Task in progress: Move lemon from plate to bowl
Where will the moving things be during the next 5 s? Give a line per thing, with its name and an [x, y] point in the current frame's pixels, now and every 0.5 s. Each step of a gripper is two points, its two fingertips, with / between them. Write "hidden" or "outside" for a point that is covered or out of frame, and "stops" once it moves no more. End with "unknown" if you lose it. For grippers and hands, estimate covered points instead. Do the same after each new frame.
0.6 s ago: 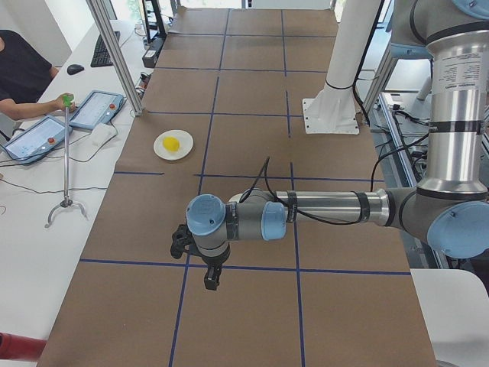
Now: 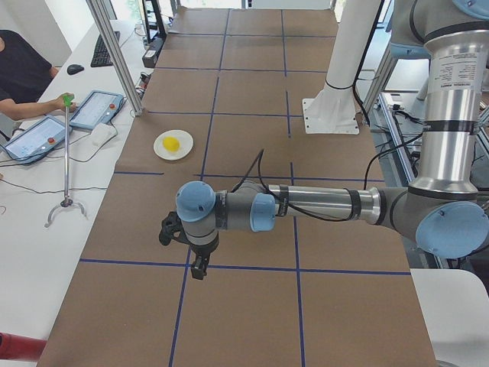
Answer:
yellow lemon: [171, 144] [171, 144] [171, 144] [171, 144] [171, 144] [171, 144] [172, 141] [172, 139] [176, 139] [205, 163] [225, 181]
black robot gripper: [197, 279]/[200, 274] [187, 237]/[190, 231] [177, 195]/[180, 188] [168, 153]/[171, 146] [165, 149]/[168, 141] [164, 149]/[167, 141] [165, 147]/[168, 139] [166, 145]/[169, 137] [170, 146]/[173, 137] [202, 172]/[204, 161] [224, 190]/[225, 179]

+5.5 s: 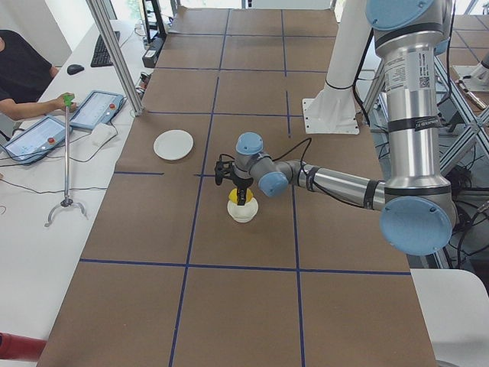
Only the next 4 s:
yellow lemon: [241, 196] [242, 201] [242, 206] [243, 209] [243, 209] [243, 209] hidden hidden hidden
black robot gripper: [241, 205]/[242, 194] [240, 203]/[242, 194] [239, 202]/[241, 193] [229, 206]/[231, 198] [209, 216]/[211, 208] [195, 230]/[198, 222] [208, 256]/[211, 249] [221, 281]/[223, 275] [224, 285]/[226, 280]

